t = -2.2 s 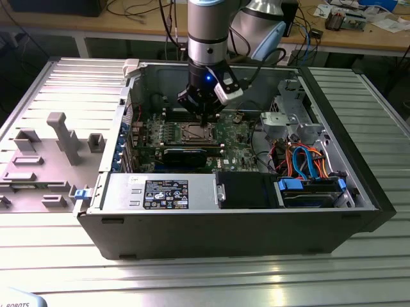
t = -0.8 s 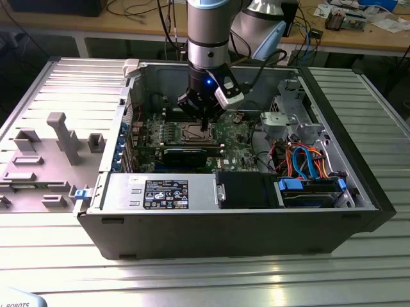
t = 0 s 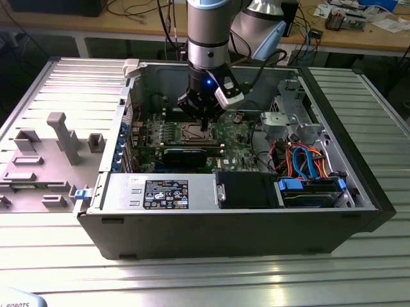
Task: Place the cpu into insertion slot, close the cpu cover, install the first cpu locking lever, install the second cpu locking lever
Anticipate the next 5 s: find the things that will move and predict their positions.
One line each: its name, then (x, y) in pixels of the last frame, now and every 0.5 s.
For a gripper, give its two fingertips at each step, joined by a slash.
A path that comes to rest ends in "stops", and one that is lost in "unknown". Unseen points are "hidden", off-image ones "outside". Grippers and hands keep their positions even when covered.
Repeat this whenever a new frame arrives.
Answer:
gripper: (204, 129)/(204, 129) (204, 129)/(204, 129) (201, 131)/(201, 131) (198, 135)/(198, 135) (198, 135)/(198, 135) (198, 135)/(198, 135) (197, 134)/(197, 134) stops

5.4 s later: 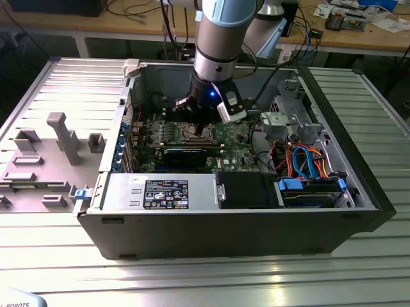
gripper: (199, 133)/(199, 133) (199, 134)/(199, 134) (198, 134)/(198, 134) (196, 135)/(195, 135) (195, 136)/(195, 136) (193, 138)/(193, 138) (189, 138)/(188, 138) (186, 138)/(186, 138) (185, 139)/(185, 139) stops

